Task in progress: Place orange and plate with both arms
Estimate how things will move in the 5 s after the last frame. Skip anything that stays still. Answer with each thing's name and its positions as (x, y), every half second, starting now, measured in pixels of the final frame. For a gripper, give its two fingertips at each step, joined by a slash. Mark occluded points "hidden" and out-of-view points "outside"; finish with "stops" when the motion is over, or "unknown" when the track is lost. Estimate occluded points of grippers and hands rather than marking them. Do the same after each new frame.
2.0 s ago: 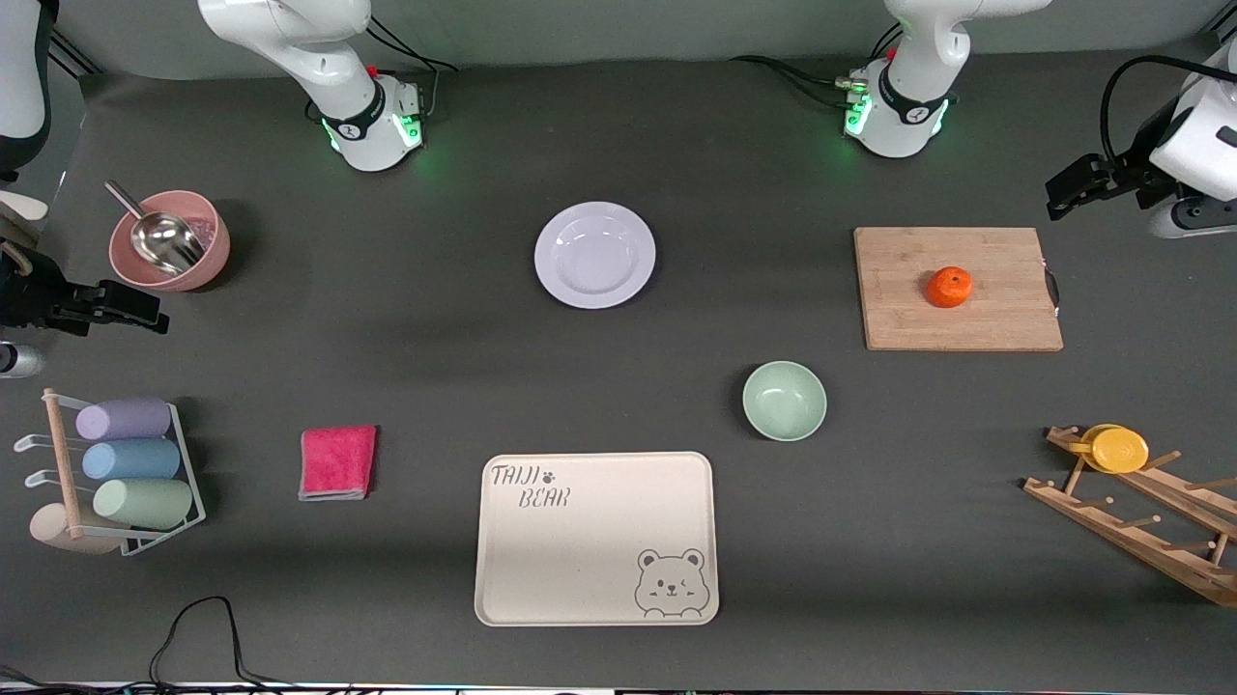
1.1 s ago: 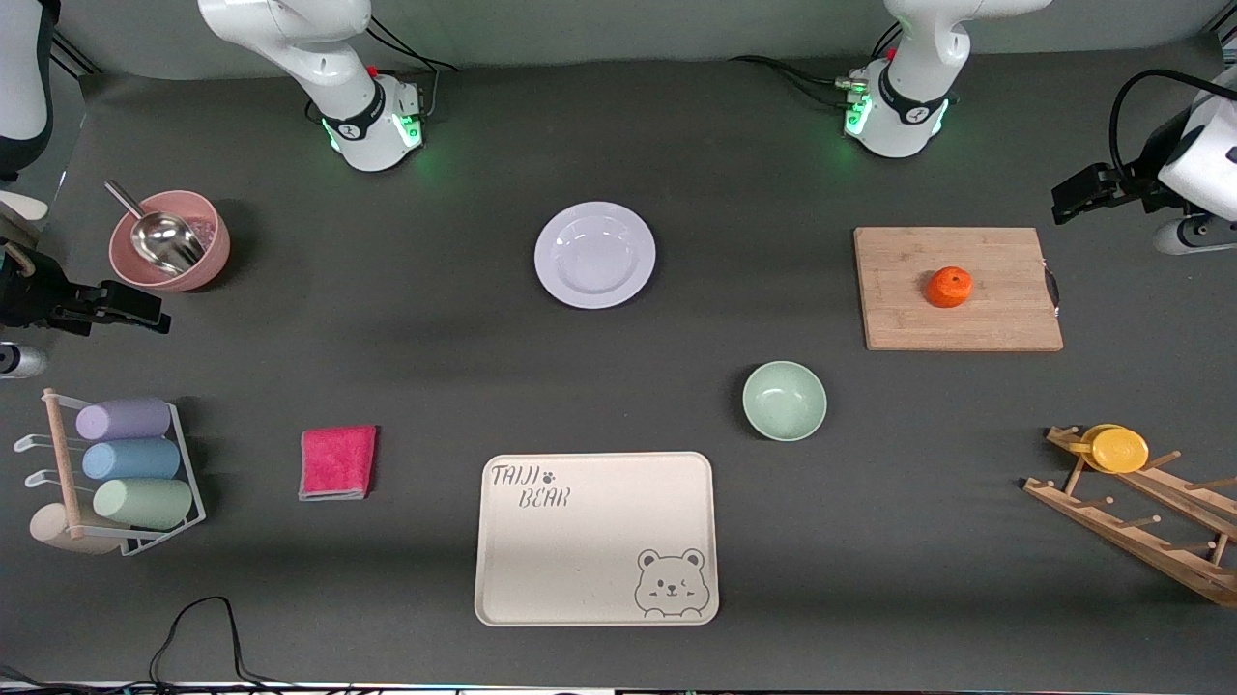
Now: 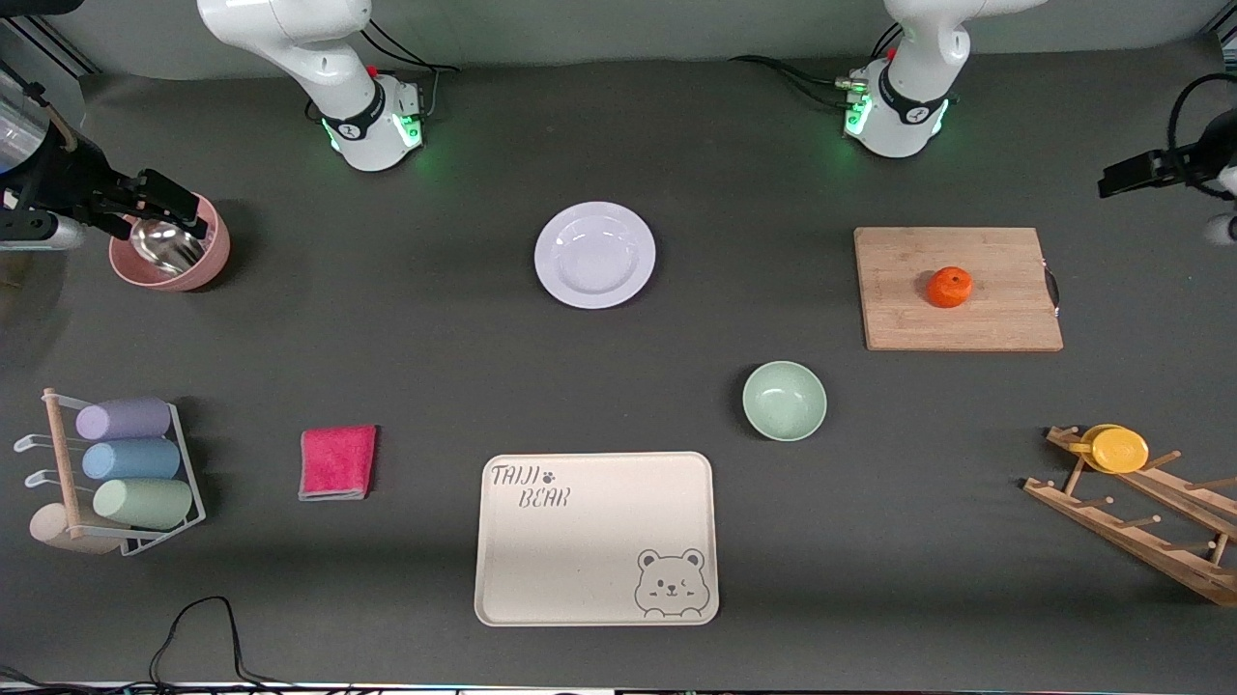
orange: (949, 288) (949, 288) (949, 288) (949, 288) (949, 288) (949, 288) (947, 289) (954, 289) (996, 267) (967, 245) (820, 245)
robot's left gripper: (1103, 189)/(1182, 178) (1010, 215)/(1073, 204) (959, 240)/(1014, 230) (934, 266)/(986, 257) (919, 275)/(967, 268) (916, 278)/(964, 272) (922, 278)/(962, 275) (926, 279)/(959, 277) (973, 261)/(1012, 257) (977, 220)/(1023, 215) (772, 243)/(812, 231)
robot's right gripper: (133, 234)/(203, 233) (190, 237)/(253, 234) (312, 260)/(355, 247) (394, 263)/(417, 243) (440, 270)/(450, 248) (465, 269)/(468, 248) (468, 269)/(470, 249) (469, 268)/(472, 249) stops

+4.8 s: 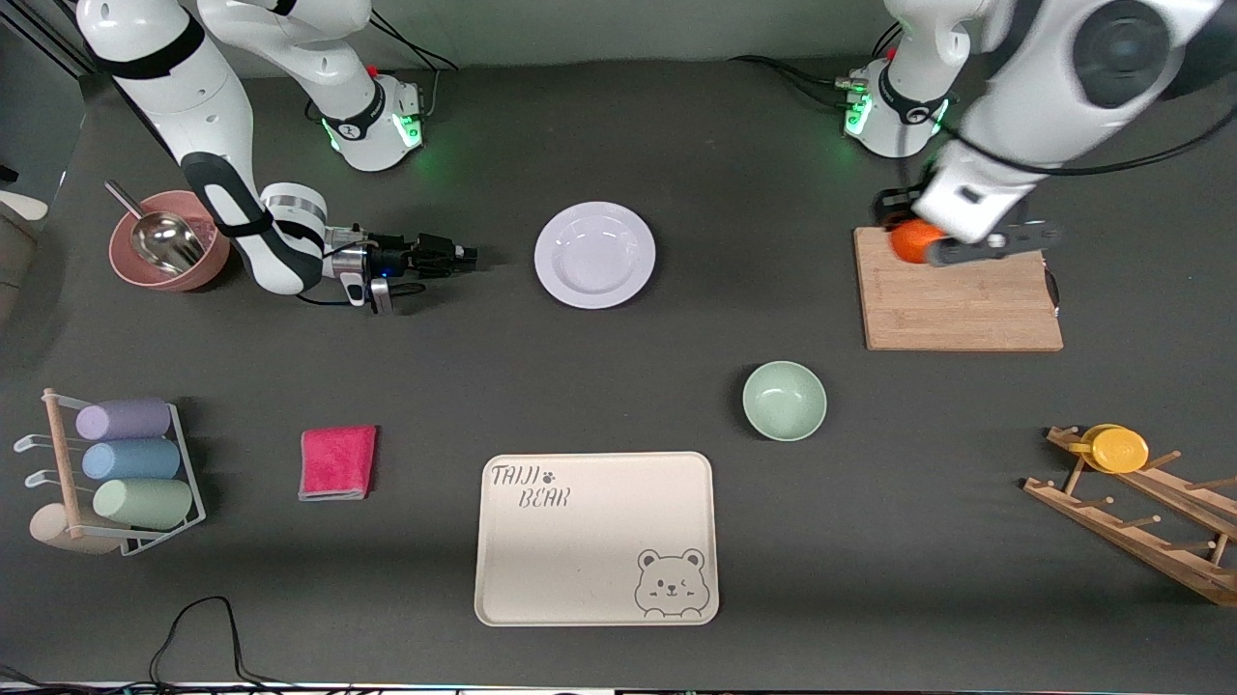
orange: (918, 239) (723, 250) (636, 253) (605, 253) stops
robot's left gripper: (884, 226)/(928, 218) (686, 246)/(723, 234) (614, 253)/(647, 242) (587, 244)/(617, 234) (580, 243)/(609, 235) (570, 246)/(614, 234) (579, 263)/(625, 249) (703, 307)/(761, 291) (933, 326)/(1002, 317) (1066, 282)/(1144, 272) (1056, 273)/(1136, 264)
robot's right gripper: (475, 263)/(477, 254) (476, 263)/(478, 254) (476, 264)/(477, 255) (476, 264)/(477, 255) (476, 265)/(477, 255) (476, 265)/(477, 255) (477, 265)/(479, 255) (495, 266)/(496, 256) (531, 266)/(533, 255) (545, 265)/(548, 255) (549, 260)/(549, 259)

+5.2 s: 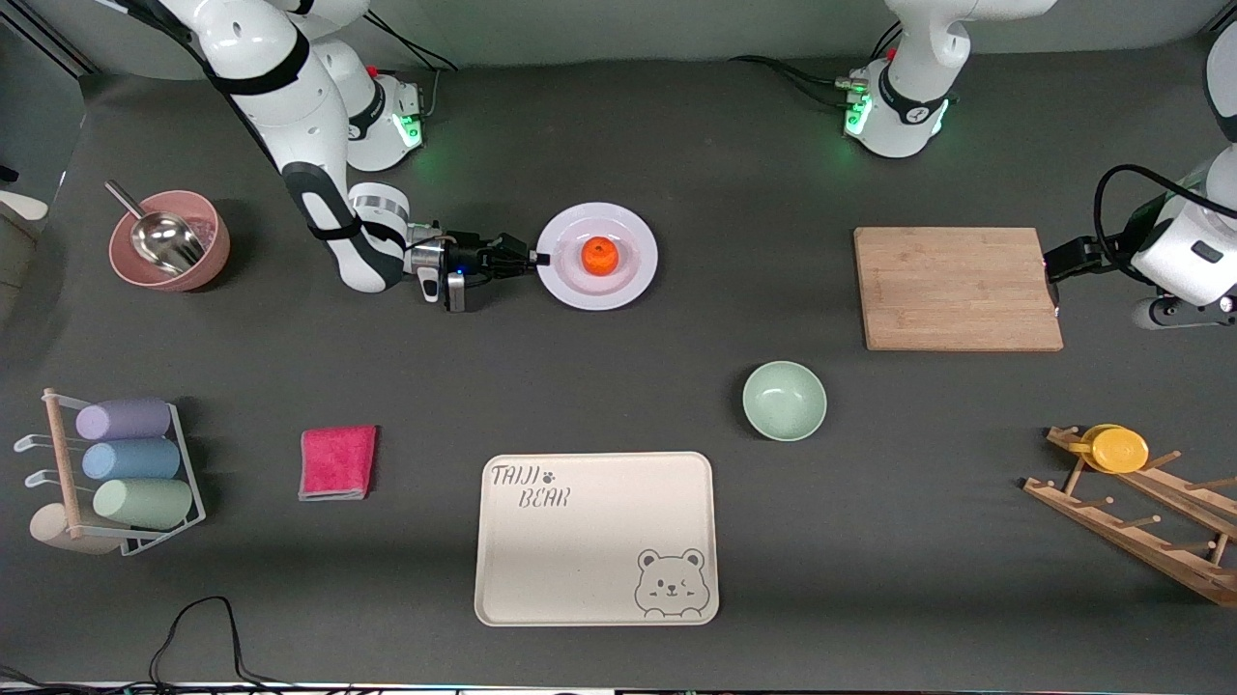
orange: (599, 255) (594, 257) (587, 259) (596, 336) (603, 456) (606, 513) (599, 534) stops
pale lavender plate: (597, 257) (592, 257) (583, 261) (594, 336) (600, 456) (603, 513) (595, 532) stops
robot's right gripper: (549, 262)/(549, 261) (541, 263)/(541, 262) (521, 252)/(522, 251) (537, 336)/(537, 335) (539, 459)/(539, 459) (541, 516)/(541, 516) (538, 526)/(538, 526) (542, 521)/(542, 521) (536, 519)/(542, 518) (500, 519)/(510, 518) (386, 482)/(413, 470)

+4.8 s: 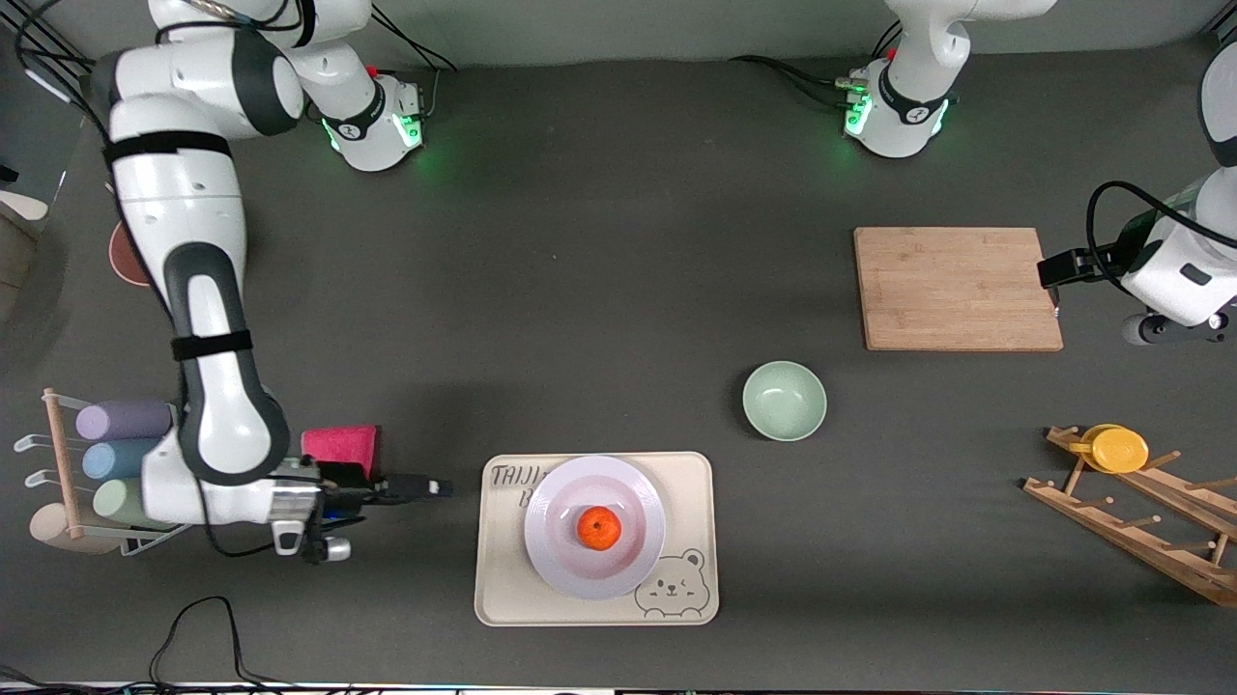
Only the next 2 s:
robot's right gripper: (435, 495)/(452, 490) (282, 446)/(328, 429) (137, 362)/(204, 353) (93, 333)/(165, 330) (96, 329)/(167, 328)

